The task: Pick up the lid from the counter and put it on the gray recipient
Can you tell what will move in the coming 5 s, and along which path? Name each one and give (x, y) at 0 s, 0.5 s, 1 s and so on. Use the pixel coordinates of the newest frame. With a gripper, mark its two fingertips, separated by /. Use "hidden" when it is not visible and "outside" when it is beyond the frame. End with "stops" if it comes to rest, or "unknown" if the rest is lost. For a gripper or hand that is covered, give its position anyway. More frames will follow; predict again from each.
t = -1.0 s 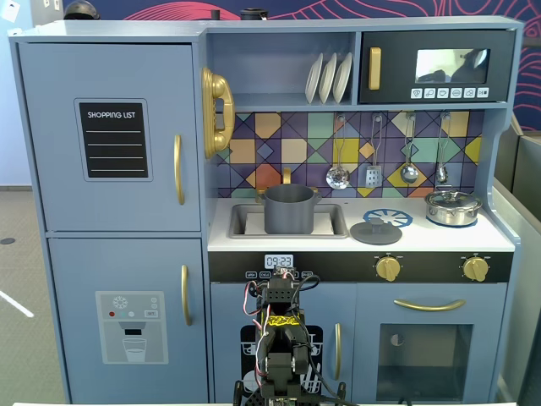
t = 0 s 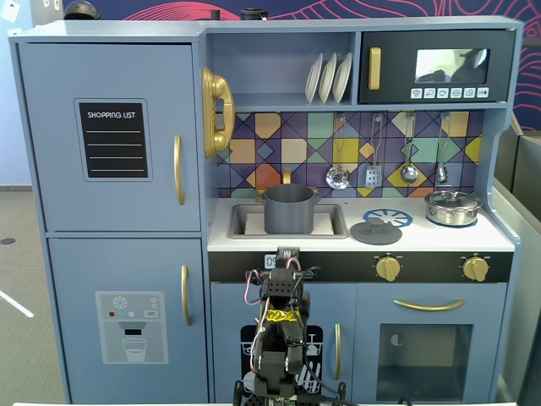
gray lid: (376, 232) (376, 232) (376, 232) (376, 232) (376, 232) (376, 232) (377, 232) (381, 232) (382, 229) (381, 220) (366, 191)
black gripper: (288, 282)/(293, 282) (314, 230)/(326, 233) (345, 213)/(367, 219) (356, 210)/(380, 213) (361, 219)/(386, 219) (367, 226)/(391, 224) (371, 224)/(392, 223) (376, 223)/(388, 223) (377, 219)/(385, 220) (376, 211)/(384, 212) (361, 183)/(369, 184)

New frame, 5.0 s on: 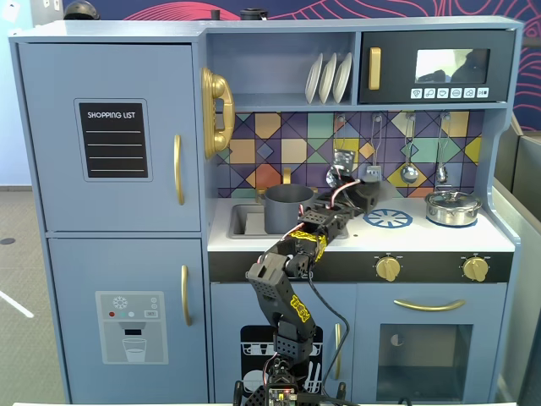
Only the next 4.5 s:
gray lid: (366, 191) (330, 180) (318, 183) (305, 186) (292, 189) stops
black gripper: (361, 183)/(369, 184) (326, 173)/(334, 173) (313, 175)/(321, 176) (300, 178)/(308, 178) (287, 181)/(295, 181) (287, 183)/(295, 183) (287, 183)/(303, 183) (284, 189)/(302, 190) (282, 245)/(291, 245) (283, 288)/(288, 288)

